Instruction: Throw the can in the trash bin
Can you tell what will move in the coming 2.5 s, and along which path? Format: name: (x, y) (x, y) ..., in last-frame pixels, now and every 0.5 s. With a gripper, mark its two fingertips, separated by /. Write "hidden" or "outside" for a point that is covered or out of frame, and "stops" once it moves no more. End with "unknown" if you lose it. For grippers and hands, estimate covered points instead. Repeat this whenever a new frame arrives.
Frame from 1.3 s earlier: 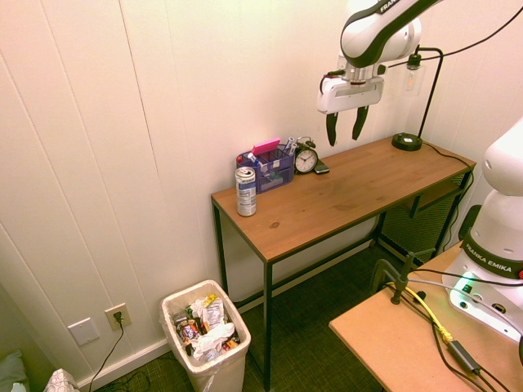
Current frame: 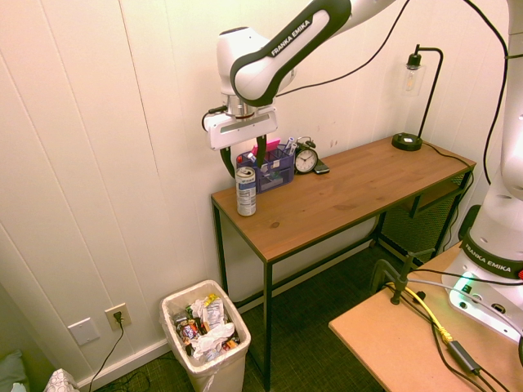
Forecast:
silver and blue can: (246, 192) (246, 192) (246, 192) (246, 193) (234, 206) (218, 222)
robot gripper: (234, 177)/(259, 169) (234, 185)/(259, 176) (236, 188)/(258, 179) (236, 189)/(255, 180) (223, 201)/(243, 193) (207, 217)/(227, 208)

